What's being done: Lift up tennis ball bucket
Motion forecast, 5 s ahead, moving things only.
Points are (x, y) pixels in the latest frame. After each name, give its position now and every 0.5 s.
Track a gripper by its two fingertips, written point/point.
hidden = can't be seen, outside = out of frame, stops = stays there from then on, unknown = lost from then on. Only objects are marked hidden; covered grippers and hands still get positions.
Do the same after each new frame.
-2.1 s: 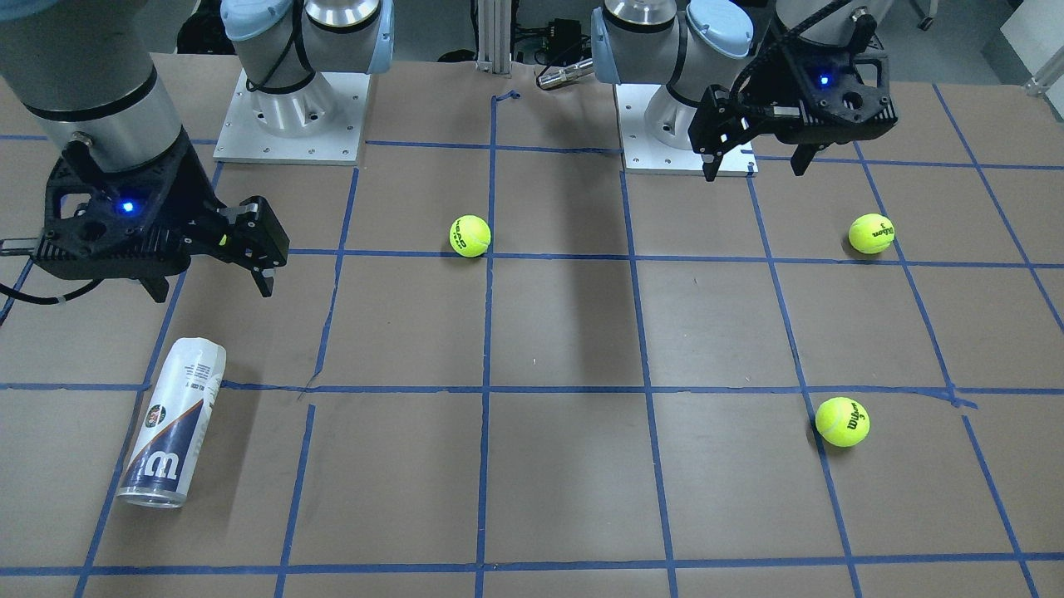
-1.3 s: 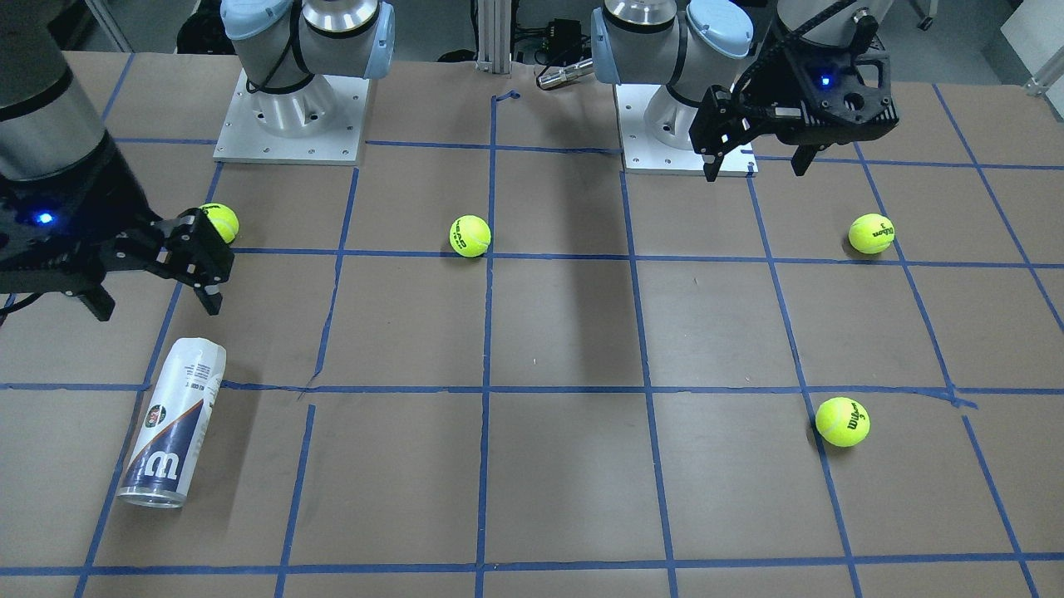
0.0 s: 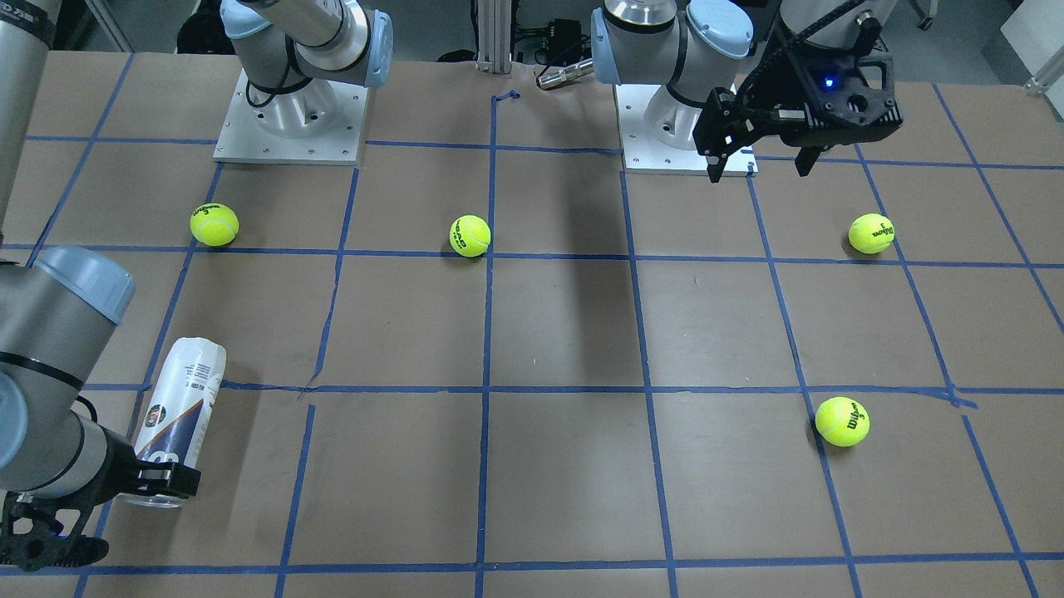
clear tennis ball can with white label: (173, 422) (173, 422) (173, 422) (173, 422) hidden hidden hidden (495, 384) (506, 382) (517, 379) (528, 377)
robot's left gripper: (797, 170)/(717, 177) (797, 171)/(717, 179) (796, 168)/(716, 175) (793, 169)/(714, 176) (794, 171)/(715, 178) (800, 174)/(721, 183) (862, 183)/(785, 197) (900, 198)/(824, 211) (896, 200)/(821, 213) (870, 217)/(799, 225) (781, 302)/(724, 302)
robot's right gripper: (188, 490)/(114, 487) (188, 489)/(117, 485) (199, 492)/(131, 490) (191, 500)/(134, 502) (222, 512)/(162, 525) (396, 445)/(345, 485) (536, 376)/(518, 426) (575, 359)/(577, 406) (592, 349)/(598, 405) (567, 338)/(562, 399) (442, 252)/(394, 315)

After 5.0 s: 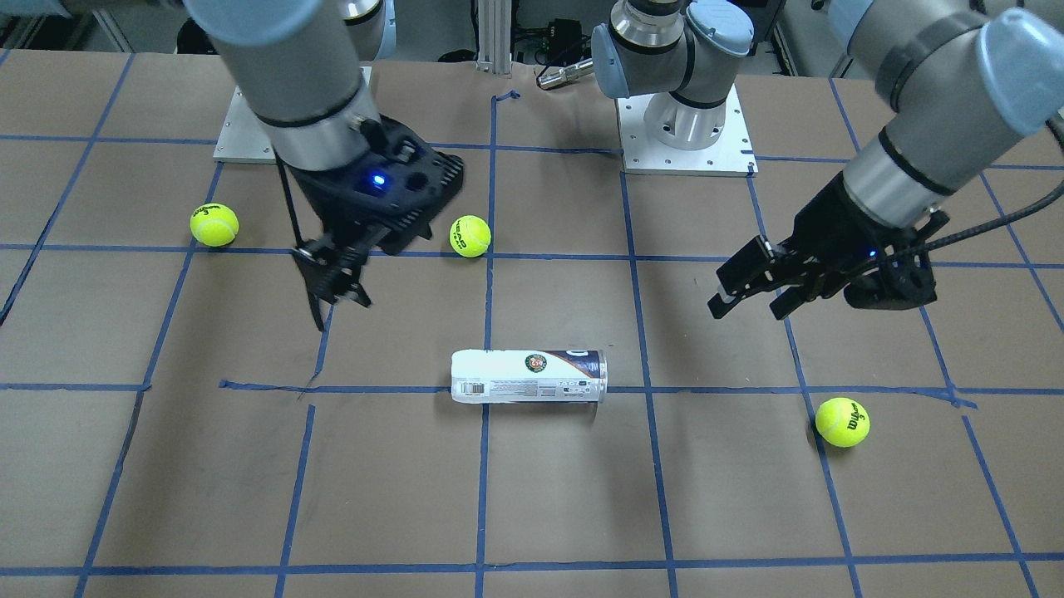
clear tennis ball can with white label: (529, 377) (529, 377) (529, 377) (529, 377) (529, 377) (526, 380) (579, 408) (658, 448) (666, 466) (637, 462) (610, 455)
robot's left gripper: (775, 309)/(718, 309) (708, 373)/(659, 369) (642, 393)/(595, 388) (616, 382)/(571, 378) (596, 375)/(551, 371) (571, 381)/(554, 382) (583, 415)/(580, 416) (666, 450)/(664, 451) (642, 460)/(639, 460) (603, 460)/(600, 460) (588, 445)/(584, 444)
robot's right gripper: (429, 243)/(376, 306) (313, 203)/(223, 238) (272, 204)/(172, 212) (271, 200)/(173, 198) (269, 192)/(172, 188) (268, 191)/(170, 187) (269, 190)/(171, 187) (270, 190)/(172, 188) stops

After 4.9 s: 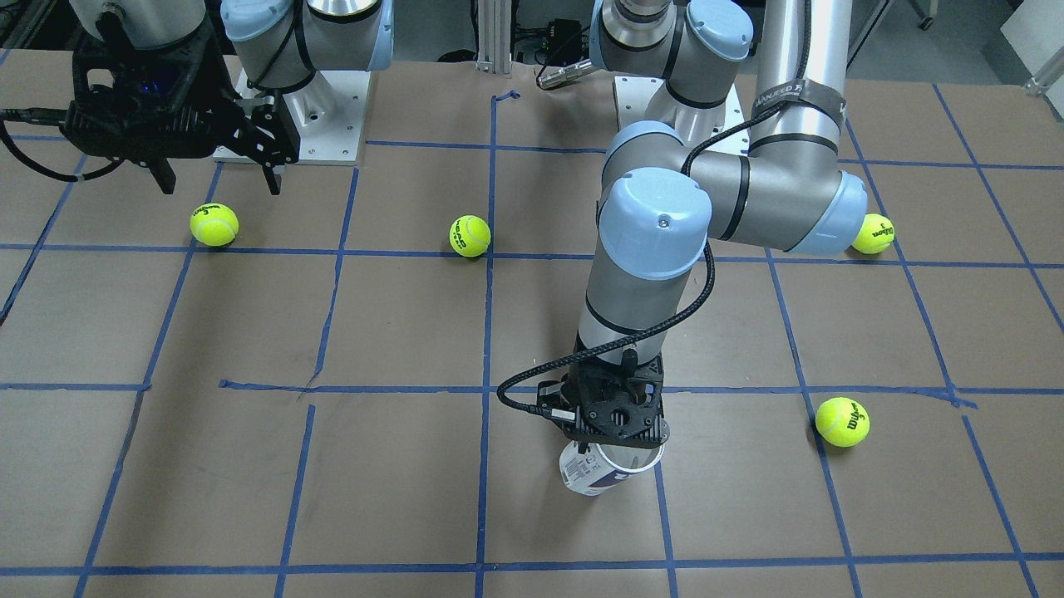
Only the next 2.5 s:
robot's left gripper: (589, 448)/(586, 447) (602, 437)/(553, 431) (646, 391)/(561, 383) (765, 326)/(674, 325) (812, 252)/(728, 254) (802, 238)/(721, 240)

